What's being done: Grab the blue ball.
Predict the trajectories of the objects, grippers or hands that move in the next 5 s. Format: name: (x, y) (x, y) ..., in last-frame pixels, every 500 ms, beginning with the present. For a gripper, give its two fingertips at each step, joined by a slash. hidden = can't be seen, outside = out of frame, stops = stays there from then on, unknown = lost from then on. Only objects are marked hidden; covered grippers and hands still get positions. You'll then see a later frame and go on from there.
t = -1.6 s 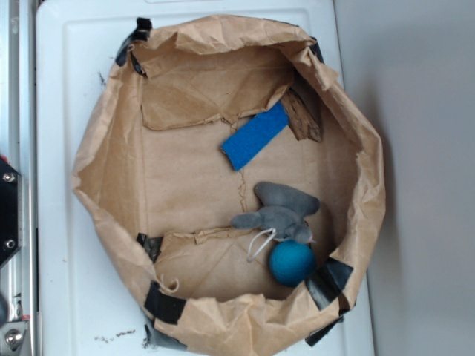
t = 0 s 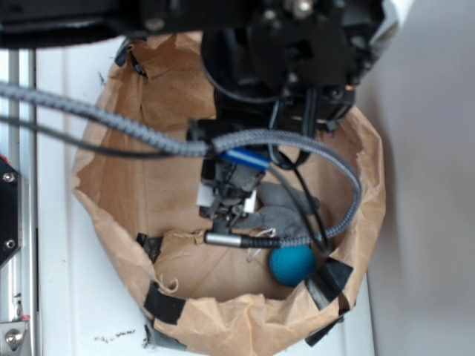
gray plush toy: (280, 212) (280, 212) (280, 212) (280, 212) (280, 212) hidden hidden hidden hidden hidden (303, 208)
brown paper bag: (230, 184) (230, 184) (232, 183) (235, 182) (232, 184) (236, 182) (240, 181) (240, 181) (237, 181) (239, 182) (246, 188)
black robot gripper: (241, 189)/(286, 137) (239, 233)/(263, 174) (243, 262)/(262, 200) (252, 253)/(285, 197) (249, 222)/(287, 174) (259, 248)/(299, 201) (269, 275)/(311, 228) (262, 286)/(306, 241) (239, 286)/(284, 239) (250, 292)/(293, 248) (270, 290)/(312, 248)

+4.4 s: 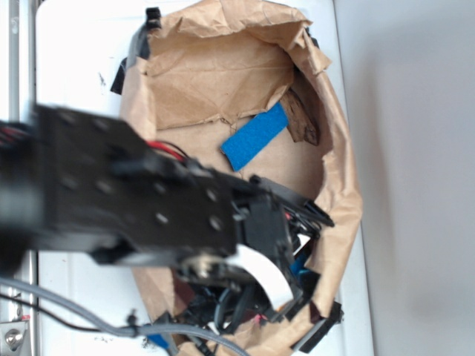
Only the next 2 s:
brown paper bag: (237, 181) (244, 187) (248, 189) (247, 187) (235, 185)
black robot gripper: (246, 293)/(289, 248) (266, 291)/(308, 248) (278, 287)/(319, 247) (276, 283)/(318, 242) (267, 271)/(313, 222)

